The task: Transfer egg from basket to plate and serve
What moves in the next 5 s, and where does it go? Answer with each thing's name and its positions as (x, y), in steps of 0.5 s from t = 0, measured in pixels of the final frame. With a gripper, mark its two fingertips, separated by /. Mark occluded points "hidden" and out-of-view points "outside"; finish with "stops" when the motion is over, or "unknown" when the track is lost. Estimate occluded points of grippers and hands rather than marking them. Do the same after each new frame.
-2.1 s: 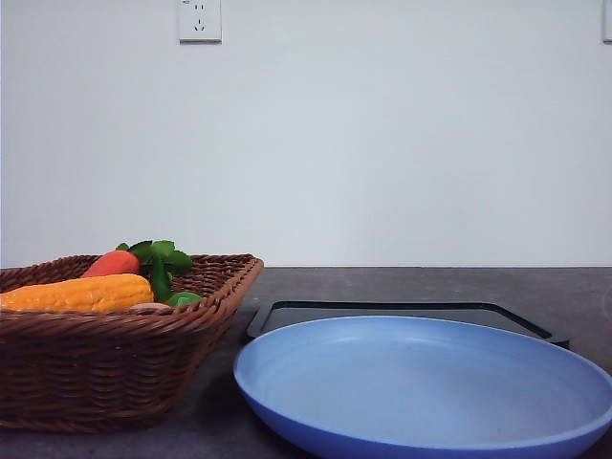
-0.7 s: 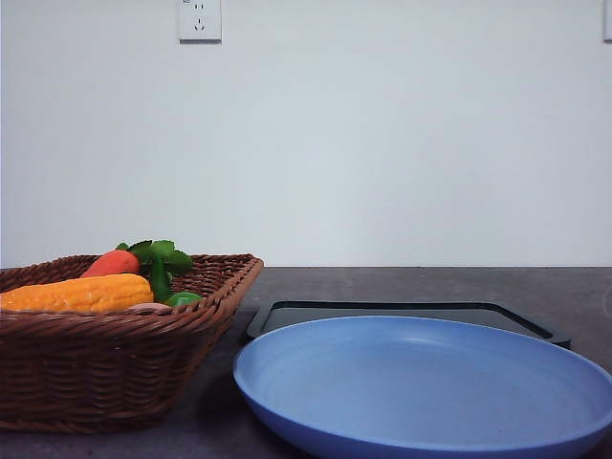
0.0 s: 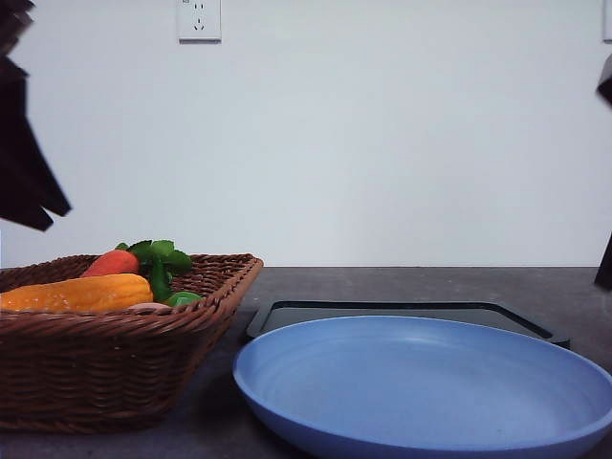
blue plate: (425, 390) (425, 390) (438, 371) (506, 309) (525, 267) (527, 271) (526, 271) (511, 273) (482, 272) (479, 268) (483, 289)
brown egg: (147, 327) (147, 327) (147, 327) (147, 327) (145, 327) (133, 325) (130, 303) (322, 115) (419, 170) (437, 207) (465, 234)
robot's left gripper: (50, 219)/(67, 206) (72, 236)/(101, 212) (70, 240)/(108, 208) (103, 277)/(148, 240) (127, 352)/(174, 326) (139, 358)/(164, 344) (129, 352)/(154, 339) (327, 134)/(345, 108) (432, 172)/(459, 164) (441, 219)/(472, 214) (434, 220)/(487, 211)
robot's right gripper: (589, 265)/(606, 279) (525, 356)/(546, 370) (531, 358)/(531, 358) (609, 264)/(609, 264) outside outside outside outside (599, 248)/(599, 248) (610, 250)/(610, 250) (610, 255)/(610, 255)

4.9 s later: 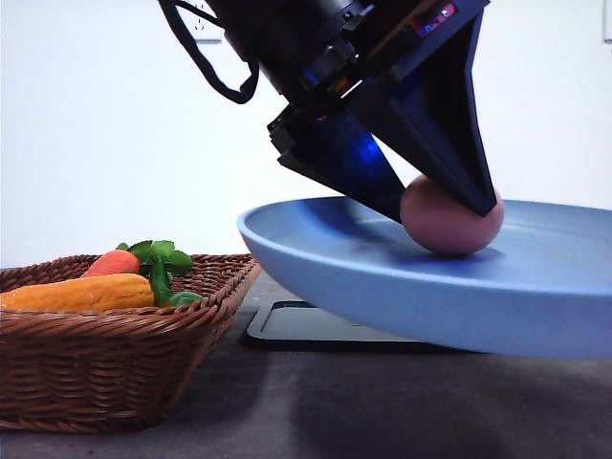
blue plate: (486, 275) (474, 345) (432, 292) (398, 300) stops
brown egg: (451, 213) (518, 315) (432, 289) (387, 302) (395, 303) (402, 305) (397, 305) (400, 306) stops
robot's left gripper: (432, 220)/(485, 212) (408, 52)/(458, 10) outside outside outside outside (158, 26)/(158, 26) (69, 149)/(69, 149) (32, 165)/(32, 165) (15, 145)/(15, 145) outside
robot's right gripper: (610, 250)/(610, 250) (583, 312)/(583, 312) (518, 289)/(518, 289) (470, 299)/(470, 299) (464, 293)/(484, 309) (537, 242)/(548, 252) (553, 179)/(553, 179) (560, 135)/(560, 135) (567, 139)/(567, 139) stops

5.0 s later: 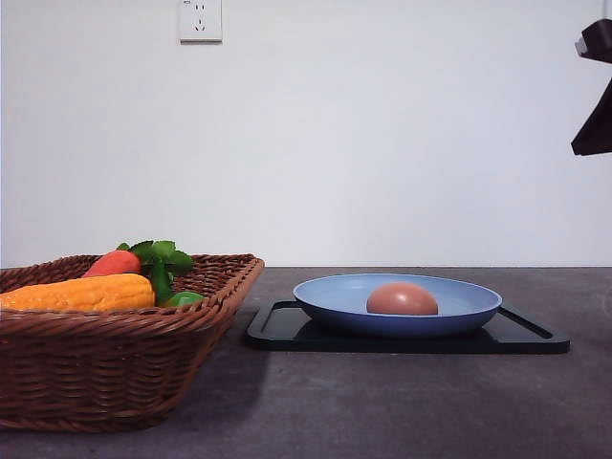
robot's right gripper: (567, 139)/(567, 139) (562, 125)/(562, 125) (562, 125)/(562, 125) (562, 125)/(562, 125) outside outside outside stops

